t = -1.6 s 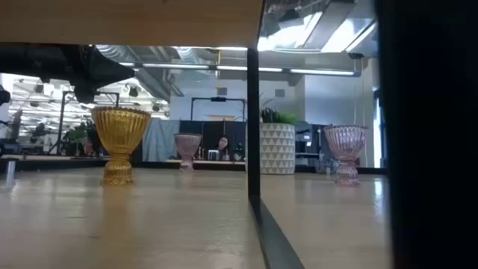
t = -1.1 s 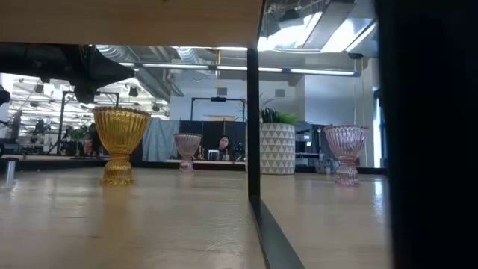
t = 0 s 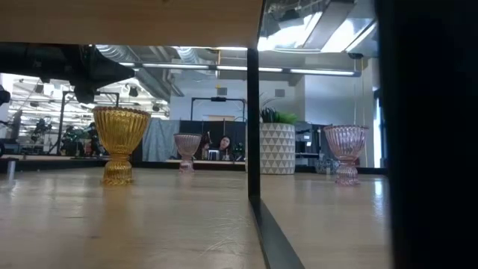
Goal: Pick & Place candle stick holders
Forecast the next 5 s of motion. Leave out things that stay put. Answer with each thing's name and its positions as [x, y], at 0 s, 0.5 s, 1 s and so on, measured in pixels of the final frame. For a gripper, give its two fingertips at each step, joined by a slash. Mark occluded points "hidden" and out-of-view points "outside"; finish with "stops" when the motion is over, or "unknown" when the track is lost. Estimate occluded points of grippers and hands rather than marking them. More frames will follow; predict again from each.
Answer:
right gripper: outside outside outside outside outside outside outside outside outside [358, 53]/[379, 61] [343, 91]/[362, 98]

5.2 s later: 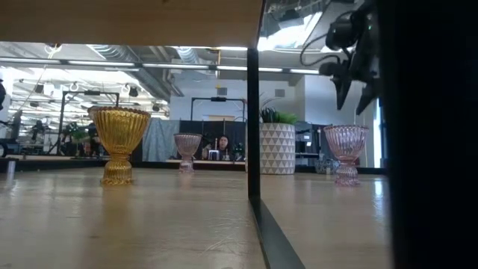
right gripper: [338, 110]/[357, 115] [329, 132]/[346, 134] [325, 132]/[340, 134] [325, 133]/[338, 134] [324, 146]/[341, 149] [328, 152]/[347, 152] [328, 155]/[347, 155] [329, 157]/[347, 157] [329, 158]/[346, 158] [322, 157]/[343, 158] [316, 155]/[340, 158]

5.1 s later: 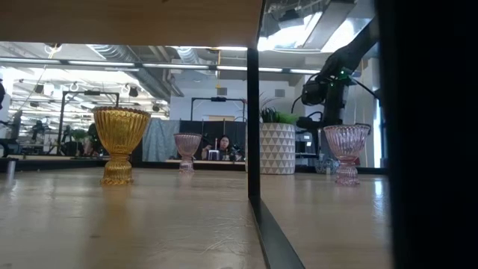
right gripper: [316, 155]/[340, 158] [313, 156]/[337, 159] [312, 158]/[336, 160] [312, 161]/[337, 162] [313, 163]/[337, 164] [313, 165]/[338, 165] [313, 166]/[339, 166] [314, 168]/[340, 166] stops

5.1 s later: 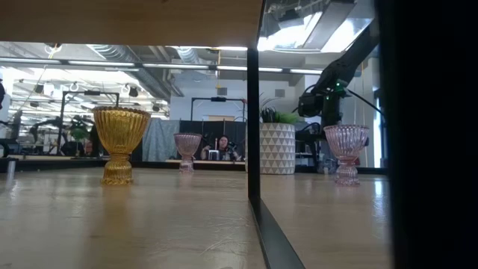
small clear glass candle holder: [329, 166] [332, 166] [331, 166] [331, 166] [332, 165] [335, 161] [339, 153] [341, 150] [340, 150] [341, 130] [343, 97]
right gripper: [317, 170]/[340, 168] [321, 171]/[342, 170] [320, 171]/[342, 170] [318, 171]/[341, 170] [320, 170]/[343, 169] [323, 168]/[346, 166] [329, 161]/[351, 157] [332, 158]/[353, 153] [331, 157]/[352, 152] [332, 136]/[353, 132] [333, 102]/[357, 98]

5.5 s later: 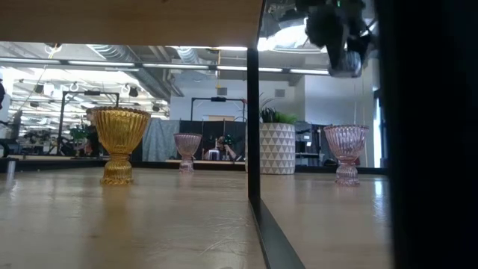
small clear glass candle holder: [346, 64] [326, 6] hidden hidden hidden hidden hidden hidden hidden hidden hidden
right gripper: [334, 68]/[361, 65] [311, 13]/[344, 9] outside outside outside outside outside outside outside outside outside

